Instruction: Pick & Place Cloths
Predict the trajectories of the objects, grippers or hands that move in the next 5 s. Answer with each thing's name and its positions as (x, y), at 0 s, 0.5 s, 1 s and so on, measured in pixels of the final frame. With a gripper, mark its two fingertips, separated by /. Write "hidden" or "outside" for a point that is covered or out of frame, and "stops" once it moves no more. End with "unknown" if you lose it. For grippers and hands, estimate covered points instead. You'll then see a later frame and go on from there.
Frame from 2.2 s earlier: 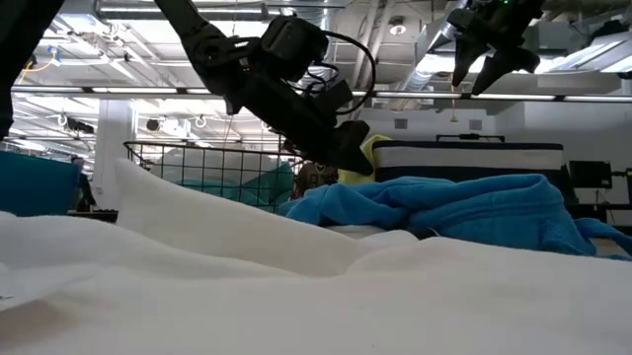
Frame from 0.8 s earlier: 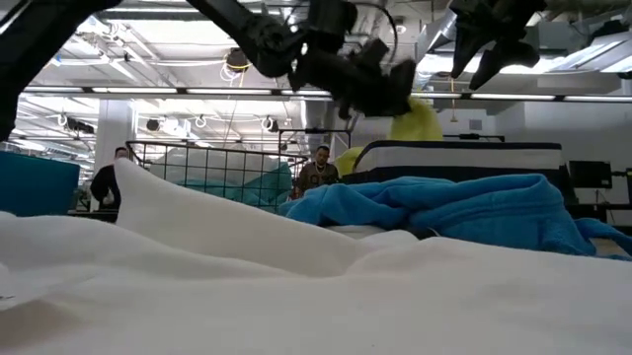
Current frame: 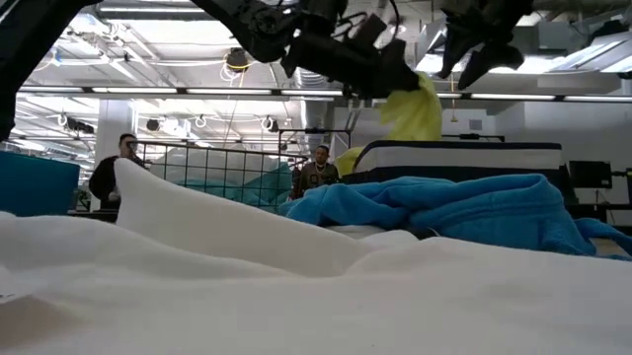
yellow cloth: (407, 124) (393, 140) (375, 150) (356, 160) (361, 160) (360, 160) (360, 159) (360, 159) (361, 159) (361, 161) (380, 142)
robot's left gripper: (404, 94)/(424, 88) (391, 116)/(411, 112) (374, 114)/(390, 111) (328, 46)/(342, 35) outside (250, 9)/outside (250, 10)/outside stops
robot's right gripper: (442, 88)/(458, 99) (416, 103)/(432, 112) (409, 140)/(424, 144) (426, 206)/(440, 202) (410, 149)/(424, 150) (358, 127)/(373, 128) (364, 168)/(377, 164) (402, 141)/(402, 141) (360, 121)/(366, 120) (356, 166)/(368, 160) (374, 152)/(374, 152)

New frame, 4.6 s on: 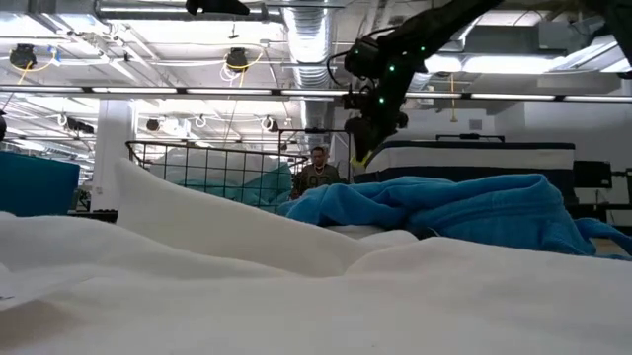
yellow cloth: (361, 161) (385, 137) hidden hidden hidden hidden hidden hidden hidden hidden hidden
bright blue garment: (456, 214) (456, 214) (456, 214) (456, 214) (456, 214) (456, 214) (456, 214) (444, 192) (414, 137) (383, 82) (317, 58)
robot's left gripper: (250, 11)/outside (250, 16)/outside (250, 20)/(263, 0) (250, 20)/(263, 1) (231, 27)/outside (299, 45)/(298, 21) (395, 107)/(388, 89) (416, 176)/(407, 185) (385, 214)/(383, 219) (385, 56)/(385, 56) (311, 6)/(311, 6)
robot's right gripper: (360, 167)/(370, 162) (382, 142)/(382, 142) (430, 194)/(430, 194) (428, 218)/(430, 217) (417, 124)/(431, 126) (433, 58)/(447, 71) (443, 49)/(454, 64) (445, 39)/(453, 57) (447, 20)/(456, 45) outside/(456, 25) outside/(461, 12)

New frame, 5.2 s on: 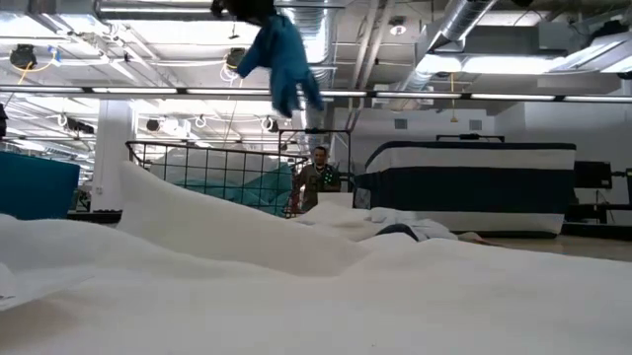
bright blue garment: (282, 61) (230, 138) (223, 160) stops
cream socks with grey stripes: (341, 224) (341, 224) (341, 224) (341, 224) (341, 224) (334, 197) (324, 151) (313, 106) (306, 88) (303, 83) (285, 84)
white sock with dark toe: (417, 232) (417, 232) (417, 232) (417, 232) (417, 232) (411, 231) (401, 231) (391, 230) stops
robot's left gripper: (286, 27)/(286, 27) (240, 115)/(240, 115) (212, 167)/(214, 167) (214, 128)/(228, 122) (211, 55)/(220, 28) outside outside (214, 2)/outside (266, 79)/(265, 51) (284, 97)/(286, 75) (272, 32)/(272, 32)
robot's right gripper: outside/(464, 10) outside/(465, 8) outside/(451, 16) (409, 31)/(419, 52) (368, 145)/(381, 152) (321, 240)/(342, 239) (323, 179)/(324, 179) (331, 71)/(332, 71) (330, 61)/(331, 61) (324, 47)/(324, 47) (336, 63)/(343, 71)

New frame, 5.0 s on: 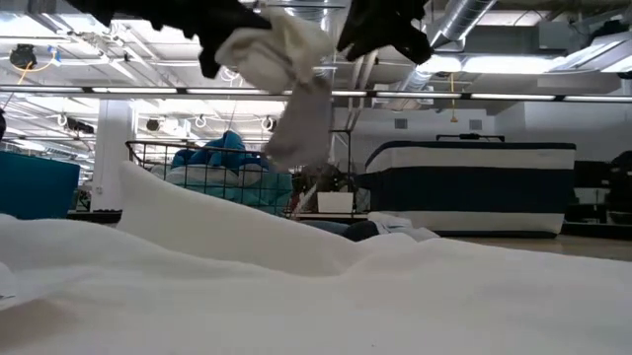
cream socks with grey stripes: (285, 84) (298, 208) (298, 208) (298, 208) (298, 208) (298, 208) (298, 208) (299, 205) (303, 177) (306, 106) (309, 34)
robot's left gripper: (272, 32)/(272, 32) outside outside outside outside outside outside outside outside (212, 1)/outside (269, 29)/outside
robot's right gripper: (336, 63)/(343, 71) (342, 57)/(359, 80) (345, 51)/(360, 74) (346, 47)/(361, 70) (347, 42)/(362, 68) (350, 36)/(363, 67) (347, 148)/(343, 145) (332, 231)/(327, 214) (313, 177)/(313, 177) (321, 41)/(321, 41) (301, 26)/(301, 26)

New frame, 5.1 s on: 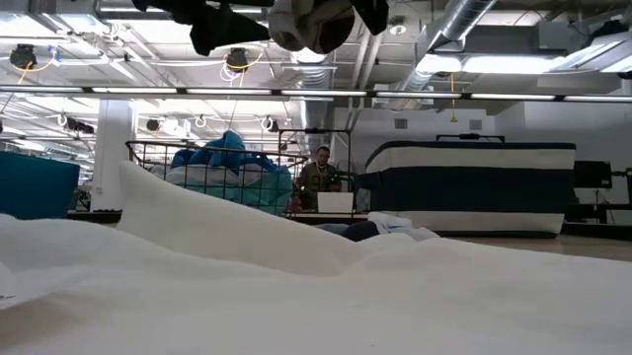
cream socks with grey stripes: (310, 20) (304, 16) (279, 12) (242, 9) hidden hidden hidden hidden hidden hidden hidden
white sock with dark toe: (389, 230) (389, 230) (389, 230) (389, 230) (389, 230) (389, 230) (388, 228) (383, 222) (366, 189) (323, 83) (309, 42)
robot's left gripper: (271, 33)/(273, 3) (281, 28)/outside (285, 25)/(283, 6) outside outside outside outside outside outside outside (258, 26)/outside
robot's right gripper: (300, 24)/(300, 24) (295, 9)/(295, 9) outside outside outside outside/(349, 3) (386, 173)/(382, 175) (398, 273)/(393, 255) (372, 210)/(373, 209) (326, 77)/(326, 78) (313, 58)/(314, 59)

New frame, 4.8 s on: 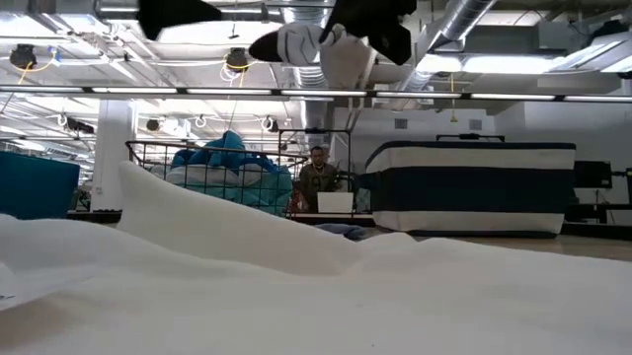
white sock with dark toe: (318, 51) (296, 28) (278, 20) (120, 45) hidden hidden hidden hidden (37, 147) stops
grey-blue socks: (324, 232) (324, 232) (324, 232) (324, 232) (324, 232) (324, 232) (313, 197) (300, 154) (286, 110) (270, 90) (253, 69)
robot's left gripper: (218, 13)/outside (286, 56)/(286, 20) (287, 26)/(286, 15) (137, 1)/(137, 1) outside outside outside outside (102, 2)/outside (237, 16)/outside (270, 56)/(266, 23)
robot's right gripper: (323, 62)/(323, 62) (294, 32)/(294, 32) (292, 24)/(293, 26) (345, 7)/(346, 30) (333, 38)/(335, 62) (297, 203)/(307, 200) (301, 254)/(309, 248) (303, 183)/(304, 183) (296, 59)/(296, 59) (272, 10)/(272, 10) outside

